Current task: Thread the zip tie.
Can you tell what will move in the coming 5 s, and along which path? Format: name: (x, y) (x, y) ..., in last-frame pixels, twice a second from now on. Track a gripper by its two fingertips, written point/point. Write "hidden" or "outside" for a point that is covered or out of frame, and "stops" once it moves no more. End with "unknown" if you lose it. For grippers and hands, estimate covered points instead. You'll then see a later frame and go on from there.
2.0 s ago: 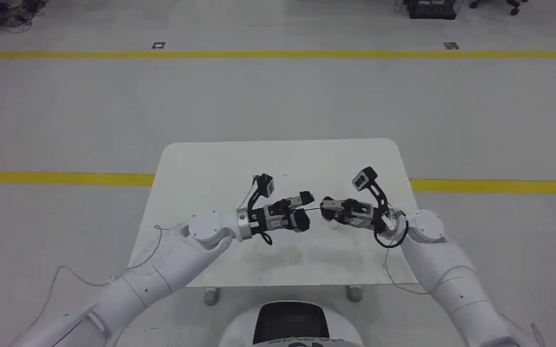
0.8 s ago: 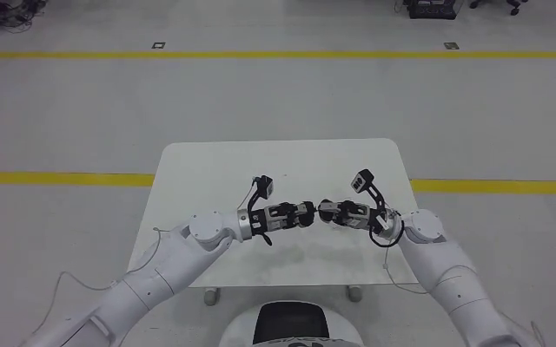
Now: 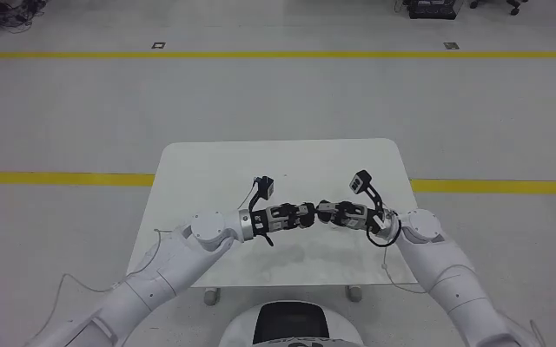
black zip tie: (314, 211) (313, 211) (312, 212) (308, 212) (304, 212) (299, 210) (295, 208) (291, 204) stops
robot's left gripper: (313, 213)/(314, 208) (313, 212)/(314, 210) (314, 213)/(314, 211) (314, 212)/(314, 212) (313, 210)/(313, 209) (311, 205)/(311, 205) (304, 204)/(304, 204) (300, 199)/(300, 199) stops
robot's right gripper: (316, 207)/(316, 207) (315, 208)/(314, 208) (314, 209)/(314, 210) (314, 209)/(314, 209) (323, 197)/(317, 207) (335, 187)/(320, 214) (335, 187)/(321, 214) (335, 187)/(321, 214) (334, 184)/(339, 207) (329, 188)/(343, 207) (326, 187)/(351, 208)

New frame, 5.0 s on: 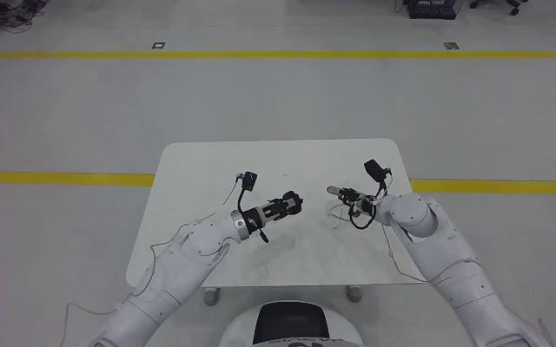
robot's right gripper: (326, 187)/(351, 208) (325, 189)/(355, 206) (327, 199)/(365, 205) (327, 207)/(366, 205) (330, 218)/(363, 202) (330, 222)/(360, 201) (334, 228)/(359, 198) (339, 234)/(361, 201) (337, 231)/(357, 199) (340, 223)/(349, 209) (337, 222)/(346, 209)

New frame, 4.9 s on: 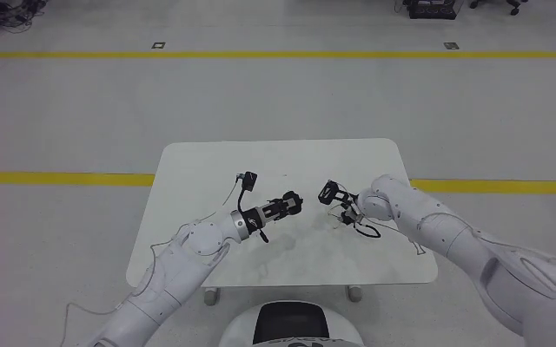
robot's right gripper: (338, 222)/(346, 209) (335, 223)/(344, 211) (336, 223)/(343, 214) (337, 222)/(342, 216) (339, 220)/(340, 219) (338, 221)/(341, 217) (338, 222)/(341, 218) (340, 219)/(340, 219) (340, 220)/(342, 218) (339, 223)/(345, 217) (341, 221)/(342, 220)

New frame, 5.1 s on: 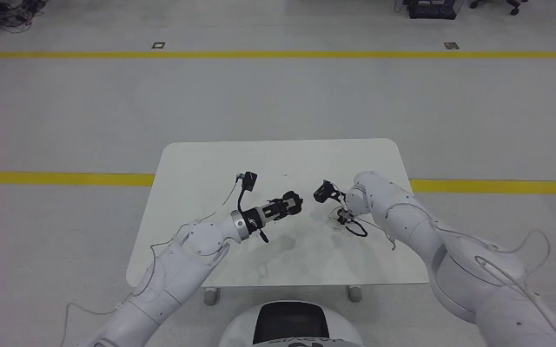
robot's right gripper: (341, 220)/(341, 220) (338, 219)/(343, 213) (341, 224)/(351, 210) (342, 227)/(352, 217) (341, 228)/(352, 217) (342, 228)/(353, 218) (347, 224)/(348, 223) (345, 224)/(348, 222) (346, 224)/(346, 224) (347, 220)/(347, 220) (344, 216)/(344, 215)

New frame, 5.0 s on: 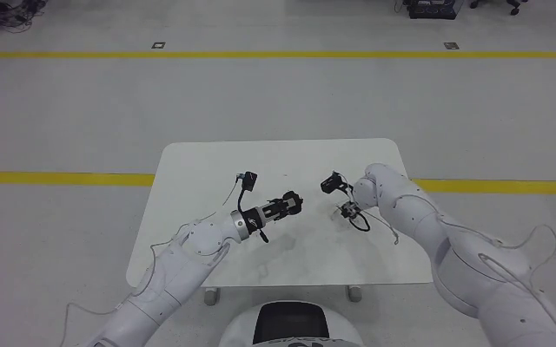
black zip tie: (344, 213) (341, 210) (341, 211) (338, 211) (335, 214) stops
robot's right gripper: (344, 216)/(344, 215) (341, 211)/(341, 211) (341, 212)/(341, 212) (336, 210)/(337, 210) (334, 213)/(336, 210) (336, 215)/(340, 210) (337, 216)/(339, 214) (334, 219)/(342, 211) (334, 216)/(340, 209) (333, 219)/(339, 212) (332, 222)/(339, 214)

